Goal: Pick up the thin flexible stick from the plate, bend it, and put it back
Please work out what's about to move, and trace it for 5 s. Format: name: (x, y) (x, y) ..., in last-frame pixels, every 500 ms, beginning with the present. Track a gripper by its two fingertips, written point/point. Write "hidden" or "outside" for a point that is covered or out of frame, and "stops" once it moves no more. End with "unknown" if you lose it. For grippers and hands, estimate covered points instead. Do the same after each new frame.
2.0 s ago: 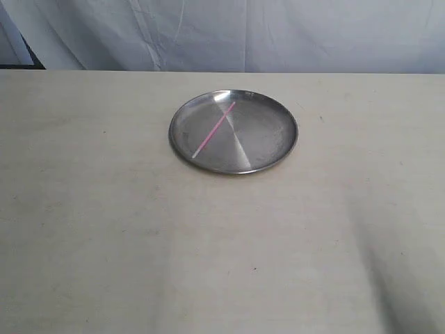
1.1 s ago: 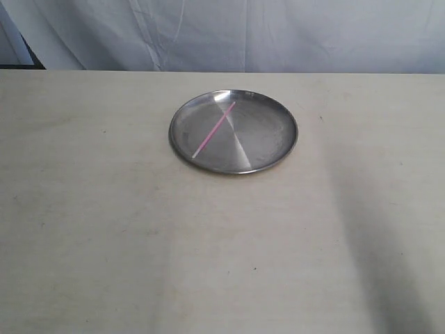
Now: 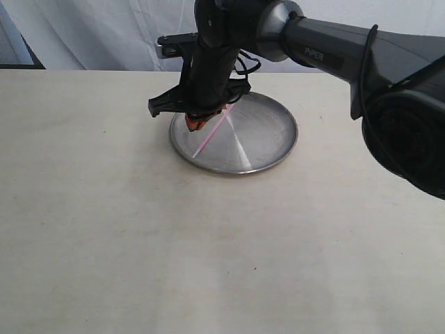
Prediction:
thin pink flexible stick: (214, 129) (214, 129) (214, 129) (211, 128) (200, 130) (213, 131) (247, 110) (253, 109) (244, 120) (243, 116) (243, 96)
round steel plate: (234, 131) (234, 131) (234, 131) (232, 129) (239, 131) (246, 133) stops
robot's right gripper: (188, 128)/(194, 126) (181, 151)/(210, 147) (188, 156)/(207, 154) (195, 151)/(203, 150) (228, 160)/(228, 160) (231, 125)/(231, 125) (235, 125)/(256, 114) (263, 102)/(285, 95) (238, 118)/(257, 111) (245, 124)/(250, 122) (250, 113)/(252, 112)

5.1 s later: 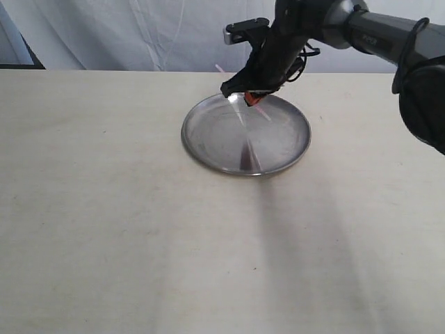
thin pink flexible stick: (243, 93) (254, 106) (280, 122) (234, 157) (161, 190) (120, 186) (109, 160) (89, 170) (78, 165) (63, 138) (59, 136)
robot's left gripper: outside outside outside outside outside outside (7, 159)/(3, 125) (65, 145)/(68, 115) (94, 126)/(94, 125) (98, 134)/(102, 129) (103, 130)/(103, 129)
robot's right gripper: (248, 103)/(250, 102) (260, 116)/(262, 116) (286, 128)/(288, 127) (244, 168)/(246, 168) (175, 204)/(177, 202) (141, 208)/(143, 206) (129, 178)/(131, 176) (111, 188)/(114, 186) (88, 194)/(90, 193) (73, 160)/(76, 159) (70, 168)/(73, 169)

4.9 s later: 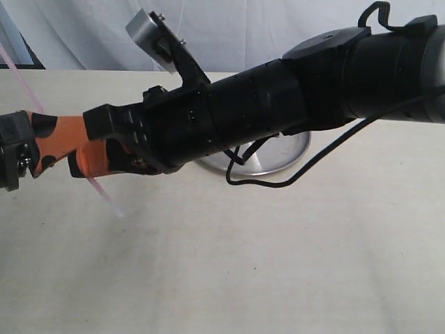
thin pink flexible stick: (58, 134) (62, 142) (61, 143) (60, 143) (61, 138) (63, 134) (72, 175) (54, 186) (71, 181) (79, 174) (74, 155)
robot's left gripper: (102, 130)/(103, 129) (107, 141)/(108, 140) (107, 140)/(107, 139) (111, 143)/(111, 142) (110, 140)/(111, 140) (112, 140)/(113, 139) (96, 113)/(109, 104) (93, 112)/(94, 112) (101, 99)/(102, 99) (107, 100)/(107, 100) (90, 101)/(106, 90)
robot's right gripper: (69, 166)/(72, 166) (86, 188)/(96, 185) (82, 189)/(125, 177) (73, 218)/(76, 218) (69, 211)/(72, 210) (90, 215)/(92, 214) (96, 245)/(98, 244) (75, 241)/(77, 239) (109, 240)/(111, 239) (122, 232)/(124, 231) (108, 216)/(110, 215)

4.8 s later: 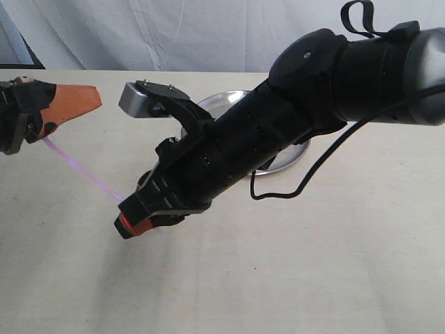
thin pink flexible stick: (81, 169) (64, 135) (53, 114) (54, 114) (57, 121) (56, 121) (72, 124) (94, 124) (161, 102) (241, 81) (234, 113)
robot's left gripper: (98, 99)/(101, 97) (89, 102)/(108, 88) (103, 96)/(104, 95) (104, 94)/(105, 94) (99, 102)/(100, 102) (99, 101)/(100, 100) (120, 109)/(121, 109) (131, 118)/(136, 117) (98, 136)/(131, 140) (101, 139)/(110, 141) (97, 138)/(111, 140)
robot's right gripper: (120, 228)/(121, 227) (85, 186)/(87, 185) (68, 176)/(70, 175) (72, 182)/(74, 182) (87, 188)/(89, 187) (90, 202)/(101, 197) (76, 190)/(113, 180) (84, 180)/(86, 180) (147, 151)/(148, 150) (246, 121)/(247, 120) (244, 145)/(246, 145)

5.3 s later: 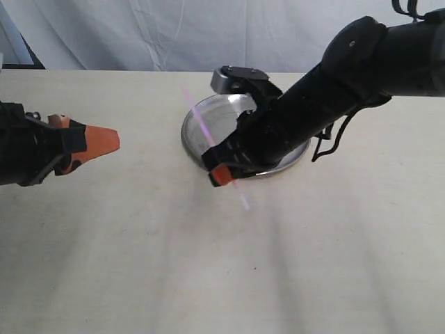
thin pink flexible stick: (216, 149) (148, 183) (121, 190) (113, 187) (137, 161) (204, 114) (228, 129) (253, 145) stops
robot's left gripper: (104, 145)/(122, 141) (108, 146)/(130, 139) (108, 145)/(130, 138) (120, 139)/(121, 139) (111, 137)/(114, 137) (74, 114)/(102, 113) (80, 117)/(108, 116) (82, 118)/(109, 117) (83, 116)/(100, 114) (80, 111)/(88, 110) (80, 111)/(88, 110)
robot's right gripper: (209, 181)/(211, 181) (145, 233)/(147, 232) (108, 225)/(110, 224) (97, 229)/(99, 228) (128, 209)/(130, 208) (223, 133)/(224, 133) (265, 148)/(266, 148) (239, 155)/(264, 157) (258, 87)/(258, 87) (345, 50)/(345, 50) (405, 62)/(405, 62)

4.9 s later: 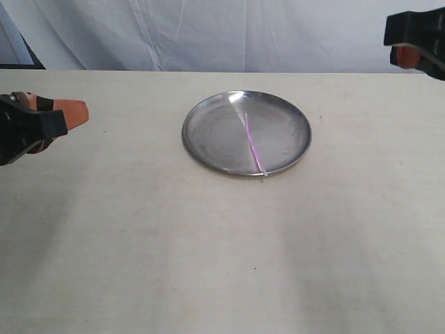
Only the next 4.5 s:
robot's left gripper: (80, 111)/(88, 110) (80, 110)/(87, 110) (80, 112)/(87, 111) (79, 112)/(87, 111) (79, 112)/(86, 111) (24, 111)/(34, 115) outside outside/(2, 204) stops
robot's right gripper: (400, 51)/(400, 51) outside outside outside outside stops

